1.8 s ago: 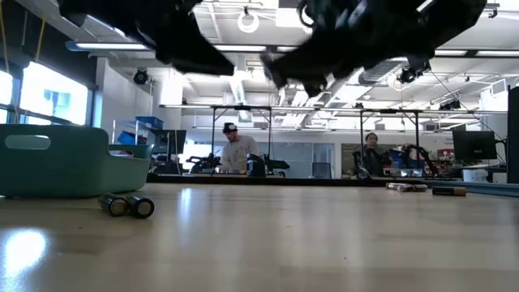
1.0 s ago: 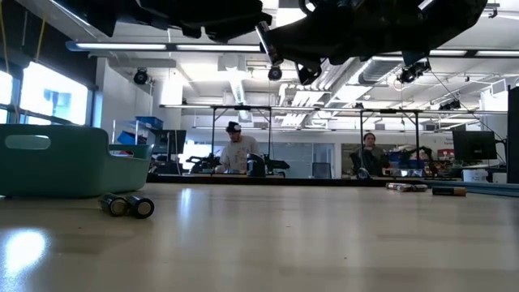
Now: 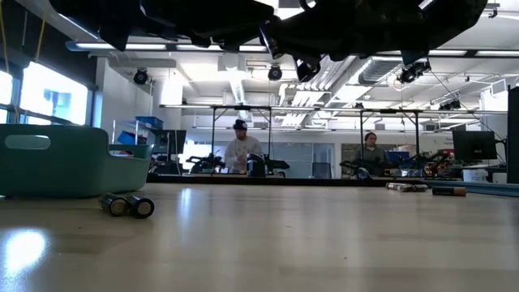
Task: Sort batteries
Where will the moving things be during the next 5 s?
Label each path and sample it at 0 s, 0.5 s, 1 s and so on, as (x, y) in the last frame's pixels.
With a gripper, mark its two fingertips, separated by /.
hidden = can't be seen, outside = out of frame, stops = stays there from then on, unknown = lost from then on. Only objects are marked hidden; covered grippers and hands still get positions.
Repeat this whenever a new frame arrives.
silver battery with black end: (267, 36) (268, 34) (272, 54) (268, 202) (272, 204) (253, 198) (237, 181) (229, 151) (221, 122) (214, 90) (208, 56)
robot's left gripper: (280, 22)/(273, 14) (268, 27)/(264, 24) (253, 37)/(253, 37) (239, 81)/(239, 81) (239, 82)/(239, 82) (235, 90)/(235, 90) (235, 91)/(235, 91) (232, 89)/(232, 89) (193, 97)/(193, 97) (226, 47)/(219, 44) (216, 49)/(206, 46)
robot's right gripper: (268, 34)/(267, 37) (271, 35)/(269, 39) (265, 64)/(263, 80) (279, 134)/(272, 142) (254, 208)/(235, 199) (265, 185)/(260, 176) (233, 157)/(234, 152) (205, 195)/(205, 193) (218, 185)/(219, 185) (219, 75)/(218, 77) (213, 51)/(211, 54)

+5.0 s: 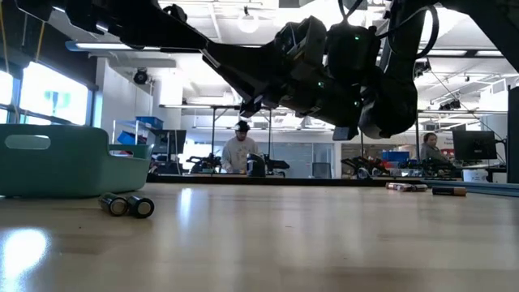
robot's left gripper: (216, 49)/(206, 46) (212, 48)/(210, 47) (124, 132)/(123, 134) (100, 164)/(100, 166) (113, 149)/(114, 155) (170, 84)/(176, 83) (172, 82)/(178, 80) (173, 80)/(178, 78) (174, 79)/(179, 76) (176, 76)/(182, 73) (180, 67)/(185, 62)
robot's right gripper: (213, 51)/(211, 54) (212, 57)/(208, 64) (216, 127)/(217, 140) (217, 103)/(215, 118) (253, 94)/(253, 105) (369, 143)/(372, 144) (415, 159)/(418, 155) (437, 182)/(443, 178) (442, 198)/(450, 197) (437, 191)/(438, 191) (478, 87)/(478, 88)

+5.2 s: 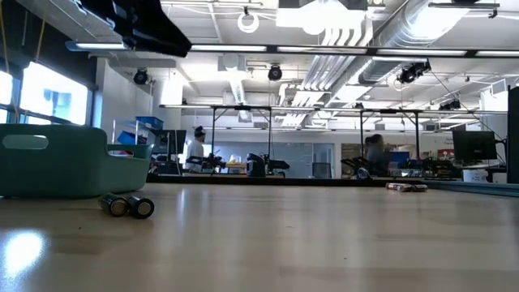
silver and red battery: (398, 187) (398, 187) (398, 187) (398, 187) (398, 187) (395, 187) (393, 187) (384, 163) (375, 140) hidden hidden
robot's left gripper: (187, 55)/(191, 49) (199, 28)/(204, 21) (199, 29)/(203, 21) (199, 30)/(203, 23) (201, 39)/(205, 35) stops
robot's right gripper: outside outside outside (517, 45)/outside (395, 135)/(404, 136) (387, 176)/(401, 175) (390, 188)/(398, 188) (378, 179)/(378, 179) (415, 109)/(415, 110) outside outside

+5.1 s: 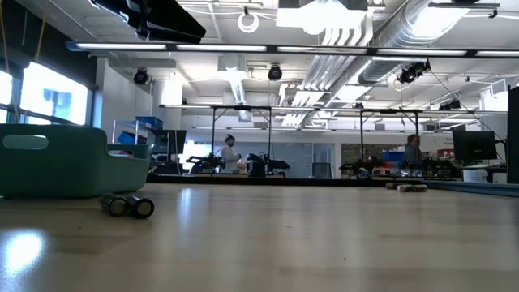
dark battery with copper end: (394, 186) (394, 186) (394, 186) (394, 186) (394, 186) (392, 186) (383, 186) (374, 186) (365, 186) (355, 186) (349, 186)
silver and black battery: (408, 188) (408, 188) (408, 188) (408, 188) (408, 188) (408, 188) (408, 188) (408, 188) (408, 188) (408, 188) (421, 189)
robot's right gripper: outside outside outside (403, 111)/(406, 111) (376, 143)/(387, 143) (387, 175)/(401, 173) (386, 185)/(398, 181) (388, 187)/(396, 186) (382, 179)/(388, 179) (398, 176)/(400, 174) (406, 181)/(397, 179)

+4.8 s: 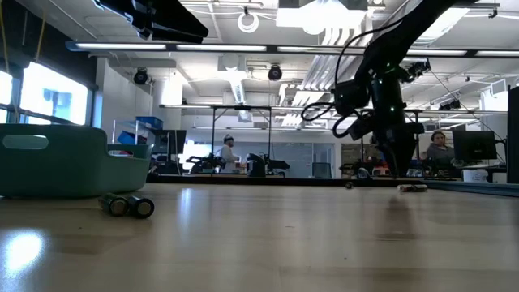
dark battery with copper end: (349, 186) (349, 186) (349, 186) (349, 186) (349, 186) (349, 186) (349, 186) (349, 186) (349, 186) (345, 185) (340, 161)
dark battery with reddish end: (416, 187) (407, 188) (405, 182) hidden hidden hidden hidden hidden hidden hidden hidden
silver and black battery: (408, 188) (440, 189) (471, 190) (481, 191) stops
robot's right gripper: (401, 175)/(395, 174) (418, 195)/(410, 190) (408, 191)/(407, 191) (476, 91)/(475, 92) outside outside outside (356, 137)/(367, 141) (336, 175)/(353, 175) (339, 185)/(348, 184) (337, 173)/(338, 173)

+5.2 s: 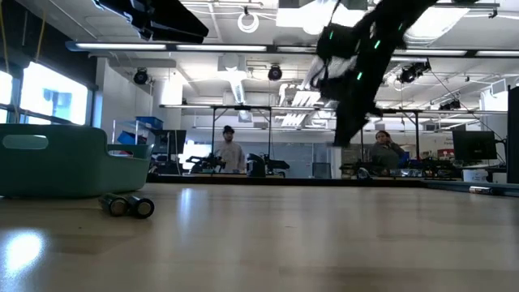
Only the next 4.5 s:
robot's right gripper: (338, 145)/(339, 145) outside outside outside outside (433, 112)/(442, 112) (446, 162)/(453, 155) (471, 170)/(471, 170) (504, 186)/(504, 186) (489, 188)/(489, 188)

